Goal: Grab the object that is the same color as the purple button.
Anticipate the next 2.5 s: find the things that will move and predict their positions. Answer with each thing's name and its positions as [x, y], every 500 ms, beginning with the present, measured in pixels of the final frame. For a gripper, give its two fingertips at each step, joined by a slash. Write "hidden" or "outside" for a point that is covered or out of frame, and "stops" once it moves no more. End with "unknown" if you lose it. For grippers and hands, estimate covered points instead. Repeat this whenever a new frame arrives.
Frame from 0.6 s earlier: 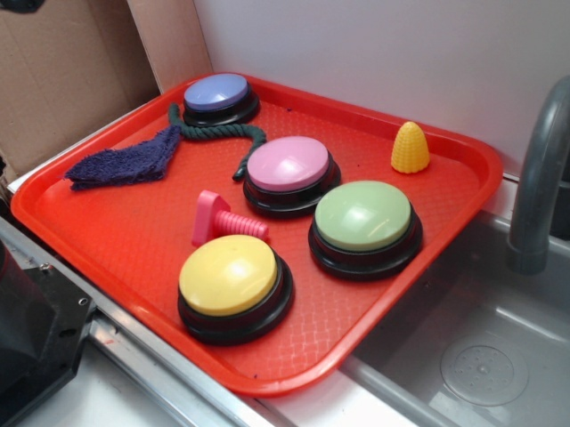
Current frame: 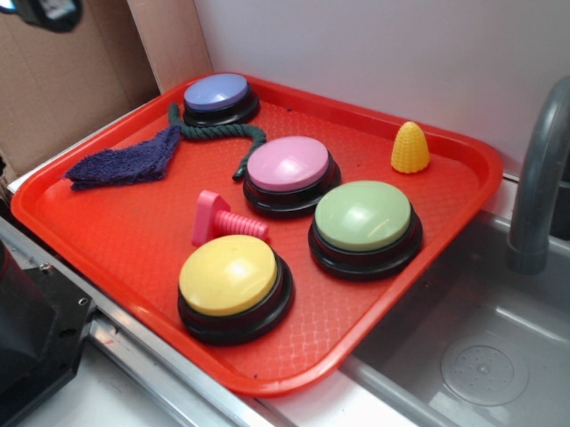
dark purple cloth: [127, 163] [127, 163] [127, 163] [126, 164] [123, 167] [117, 169]
robot's right gripper: [17, 13]/[63, 27] [116, 72]/[169, 89] [133, 117]/[183, 127] [142, 151]/[191, 161] [154, 155]/[195, 158] [158, 157]/[182, 157]

